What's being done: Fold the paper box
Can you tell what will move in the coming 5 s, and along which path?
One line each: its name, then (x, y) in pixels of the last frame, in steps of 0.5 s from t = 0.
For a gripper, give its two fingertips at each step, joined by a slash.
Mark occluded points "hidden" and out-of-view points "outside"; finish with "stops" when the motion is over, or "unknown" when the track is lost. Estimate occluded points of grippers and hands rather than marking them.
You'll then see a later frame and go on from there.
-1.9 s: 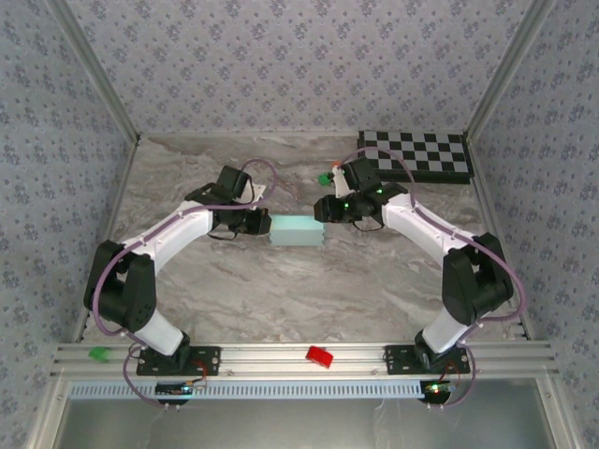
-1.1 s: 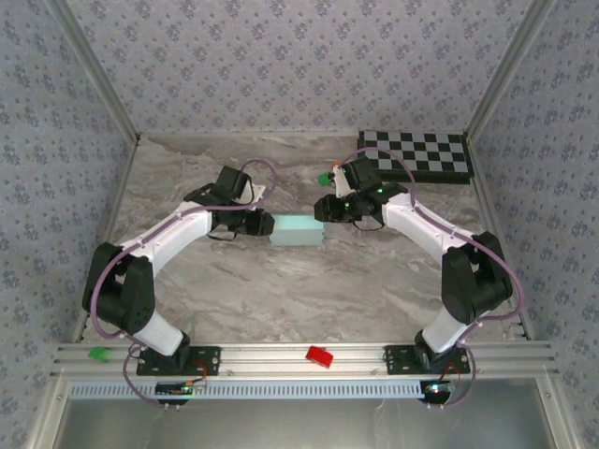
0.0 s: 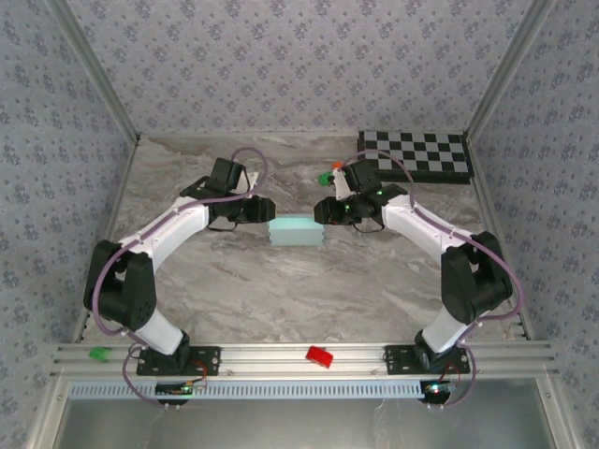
mint green paper box: (297, 230) (297, 230) (297, 230) (297, 230) (297, 230) (297, 230) (297, 230) (297, 230) (293, 228) (283, 223) (273, 217)
robot's left gripper: (261, 215)/(273, 214) (262, 219)/(273, 218) (262, 225)/(272, 225) (262, 226)/(273, 226) (260, 223)/(273, 223) (266, 202)/(288, 216) (289, 212)/(293, 236) (293, 215)/(295, 234) (295, 219)/(296, 230) (271, 207)/(275, 220) (260, 208)/(266, 219)
robot's right gripper: (317, 217)/(327, 217) (317, 221)/(327, 221) (318, 226)/(328, 226) (318, 227)/(328, 227) (317, 223)/(329, 223) (330, 213)/(345, 213) (348, 226)/(363, 227) stops

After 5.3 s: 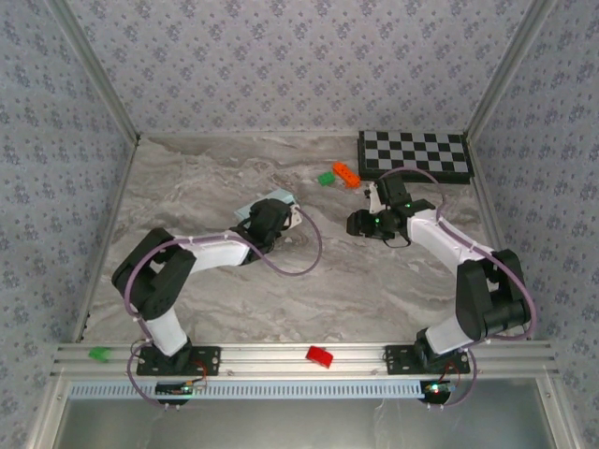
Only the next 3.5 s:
robot's left gripper: (265, 205)/(270, 216) (270, 207)/(275, 218) (267, 206)/(276, 226) (269, 201)/(286, 227) (203, 185)/(235, 194) (158, 226)/(192, 222) (165, 225)/(196, 220) (170, 215)/(200, 212)
robot's right gripper: (351, 228)/(366, 231) (351, 229)/(366, 231) (351, 229)/(366, 231) (351, 229)/(366, 232) (375, 223)/(392, 225) (418, 222)/(437, 227) (415, 209)/(434, 214) (409, 211)/(429, 213)

